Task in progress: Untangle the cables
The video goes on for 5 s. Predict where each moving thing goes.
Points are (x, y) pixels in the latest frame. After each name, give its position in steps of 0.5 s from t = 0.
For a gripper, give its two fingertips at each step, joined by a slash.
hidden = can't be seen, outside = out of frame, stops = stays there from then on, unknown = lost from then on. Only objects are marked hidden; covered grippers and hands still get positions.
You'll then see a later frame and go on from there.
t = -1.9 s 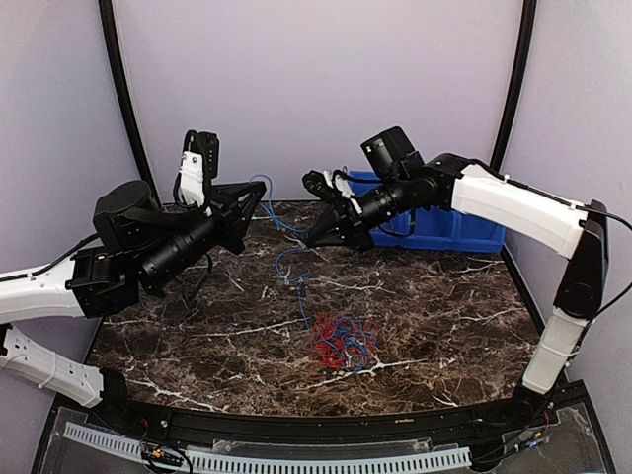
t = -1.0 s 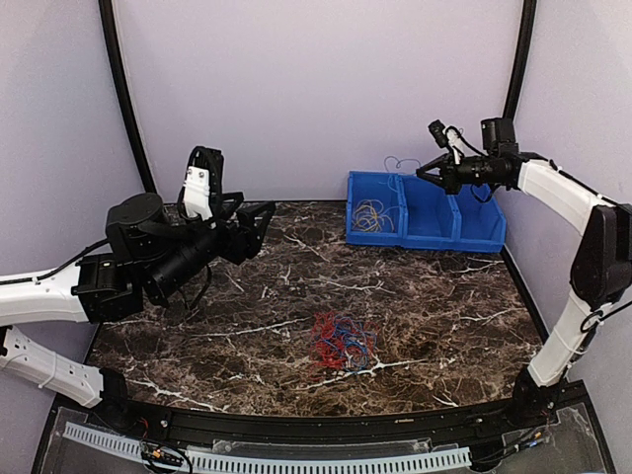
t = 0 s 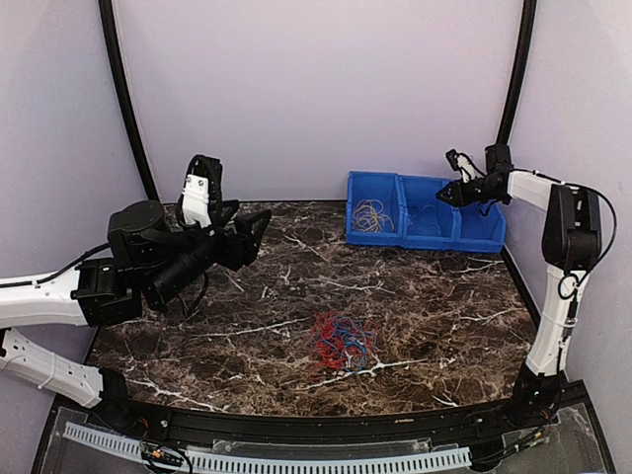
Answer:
blue cable: (349, 342) (349, 342) (349, 342) (349, 342) (349, 342) (348, 342) (347, 342) (347, 342) (345, 326) (350, 297) (354, 253)
red cable: (338, 340) (338, 340) (338, 340) (338, 340) (338, 340) (338, 340) (337, 340) (336, 341) (332, 347) (344, 345) (366, 346)
red cable: (336, 343) (336, 343) (336, 343) (336, 343) (336, 343) (336, 343) (335, 343) (335, 344) (330, 351) (343, 352) (370, 356)
robot's left gripper: (239, 204)/(270, 213) (246, 237)/(275, 247) (247, 276)/(270, 288) (262, 304)/(283, 316) (288, 309)/(309, 317) (302, 288)/(325, 296) (304, 286)/(327, 294) (296, 294)/(318, 306) (322, 289)/(342, 307) (358, 310)/(364, 317) (359, 318)/(360, 319)
robot's right gripper: (438, 196)/(444, 194) (454, 191)/(461, 186) (465, 251)/(473, 243) (455, 260)/(461, 251) (393, 303)/(393, 290) (376, 338)/(375, 327) (364, 348)/(361, 338) (359, 341)/(358, 340) (346, 303)/(345, 302) (342, 279)/(341, 278) (370, 151)/(369, 150)

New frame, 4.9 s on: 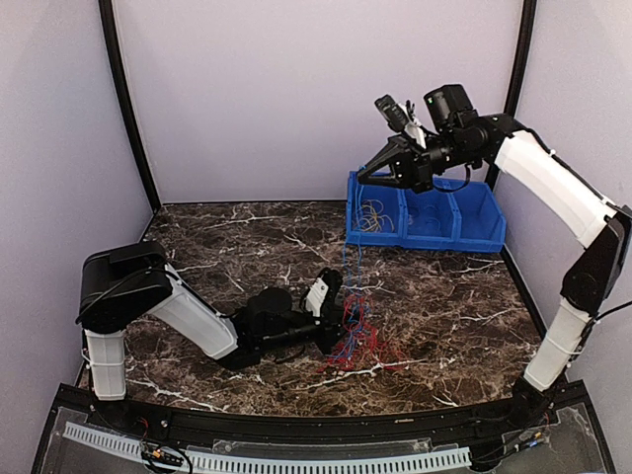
blue cable: (355, 263) (352, 226) (356, 224) (395, 176) (413, 177) (428, 186) (427, 204) (428, 214) (429, 216) (426, 226) (426, 229)
blue cable: (352, 334) (370, 378) stops
red cable: (362, 337) (375, 371) stops
red cable: (364, 348) (385, 378) stops
robot's left gripper: (360, 316)/(361, 318) (350, 321)/(350, 322) (325, 304)/(327, 306) (315, 296)/(328, 306) (308, 302)/(320, 311) (303, 303)/(315, 311) (302, 303)/(315, 311) (301, 307)/(314, 315) (305, 304)/(318, 312) (305, 306)/(318, 314) (305, 309)/(318, 317)
robot's right gripper: (359, 180)/(359, 179) (370, 144)/(370, 144) (384, 137)/(383, 136) (406, 124)/(406, 124) (427, 110)/(427, 110) (436, 128)/(437, 128) (429, 166)/(429, 166) (426, 192)/(434, 190) (438, 188)/(446, 186) (425, 181)/(425, 181) (430, 199)/(435, 196)

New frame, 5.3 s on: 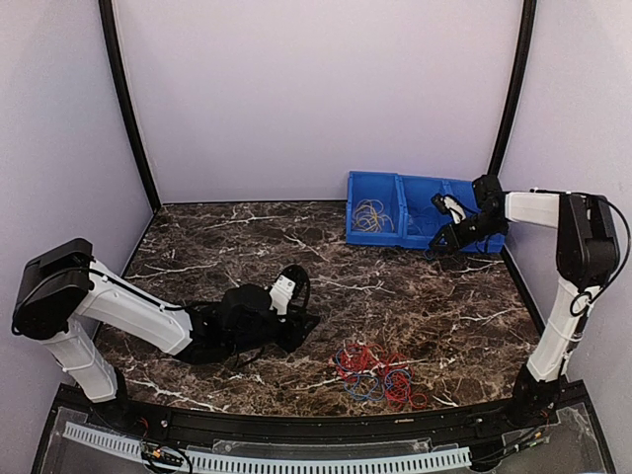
blue cable: (426, 230) (426, 230) (426, 230) (426, 224) (428, 213) (425, 219) stops
robot's right gripper: (430, 245)/(435, 243) (428, 242)/(433, 241) (425, 244)/(431, 243) (426, 241)/(426, 241) (426, 190)/(428, 189) (437, 187)/(446, 185) (416, 268)/(420, 260) (412, 362)/(406, 349) (415, 387)/(407, 372) (418, 379)/(412, 365) (415, 385)/(409, 371)

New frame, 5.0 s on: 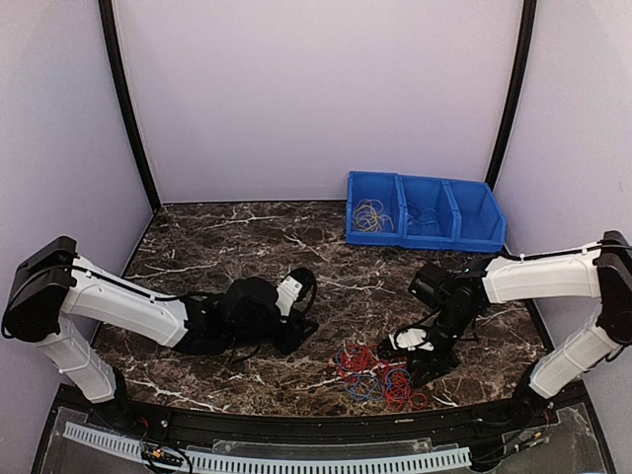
blue cable: (370, 378) (365, 377) (341, 337) (326, 305) (326, 289) (331, 272) (345, 256) (337, 264) (346, 214) (374, 190) (390, 198)
red cable: (375, 371) (371, 369) (342, 349) (327, 307) (326, 287) (334, 279) (361, 300) (356, 340) (360, 343) stops
red cable: (385, 378) (380, 376) (343, 356) (332, 320) (327, 309) (332, 303) (361, 310) (357, 326) (359, 328) (349, 328) (338, 328)
robot's left gripper: (304, 317)/(317, 327) (303, 319)/(316, 328) (323, 309)/(339, 333) (342, 302)/(354, 317) (343, 300)/(344, 301) (297, 326)/(303, 333) (284, 287)/(305, 305) (311, 249)/(337, 274) (345, 267)/(358, 280) (355, 291)/(360, 295) (316, 304)/(320, 306)
robot's right gripper: (415, 385)/(409, 371) (396, 371)/(396, 370) (350, 298)/(349, 298) (331, 259)/(331, 259) (345, 216)/(345, 216) (378, 154)/(377, 154) (355, 201)/(355, 200) (345, 206)/(345, 206) (358, 140)/(358, 140) (419, 65)/(419, 64) (449, 87)/(449, 87)

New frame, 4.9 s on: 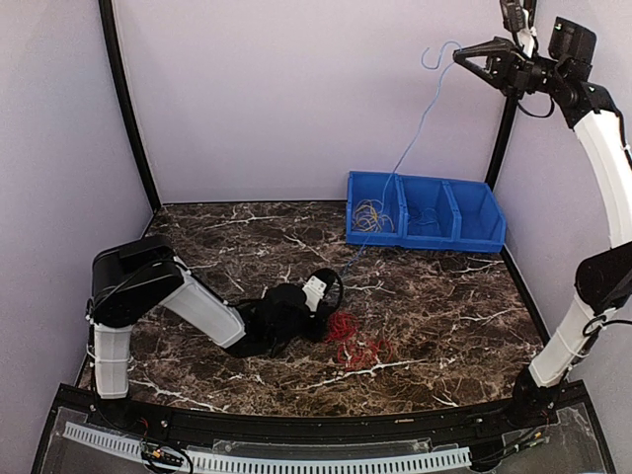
blue cable: (394, 172) (378, 270) (377, 295) (377, 306) (380, 297) (362, 200) (387, 144) (443, 134) (429, 146) (428, 171) (426, 192)
red cable: (342, 329) (328, 327) (330, 326) (333, 326) (333, 328) (328, 336) (321, 339) (315, 338) stops
robot's left gripper: (327, 305)/(332, 308) (314, 288)/(315, 289) (327, 299)/(329, 301) (328, 299)/(330, 301) (327, 299)/(330, 301) (321, 315)/(323, 317) (310, 311)/(317, 316) (298, 304)/(307, 310) stops
robot's right gripper: (454, 58)/(454, 58) (441, 231)/(442, 228) (408, 286)/(410, 269) (370, 309)/(370, 290) (361, 296)/(361, 295) (388, 142)/(388, 142) (417, 97)/(418, 97) (452, 79)/(453, 79) (457, 100)/(458, 100) (444, 168)/(444, 168) (427, 202)/(428, 202)

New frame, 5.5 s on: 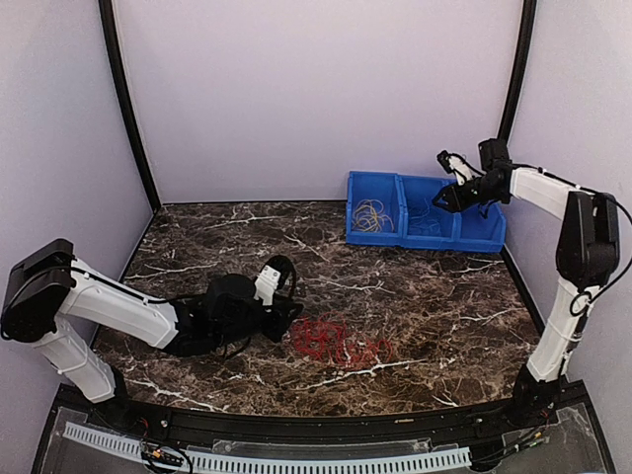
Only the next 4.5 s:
red cable: (351, 347) (348, 346) (348, 346) (348, 346) (348, 345) (344, 339) (340, 318) (354, 210) (377, 206) (360, 240)
red cable: (311, 338) (306, 339) (306, 340) (304, 340) (305, 340) (308, 342) (312, 345) (325, 344) (318, 345) (318, 345)
robot's left gripper: (292, 302)/(301, 307) (286, 294)/(298, 301) (283, 307)/(302, 318) (276, 307)/(295, 317) (277, 309)/(296, 319) (298, 288)/(322, 305) (338, 302)/(343, 308) (327, 319)/(329, 322) (299, 318)/(310, 328) (300, 250)/(322, 264)
robot's right gripper: (433, 203)/(443, 198) (389, 252)/(393, 241) (350, 311)/(350, 299) (336, 316)/(338, 307) (335, 317)/(335, 316) (323, 298)/(323, 298) (325, 256)/(325, 256) (368, 119)/(367, 119) (393, 115)/(393, 115) (371, 162)/(371, 161)

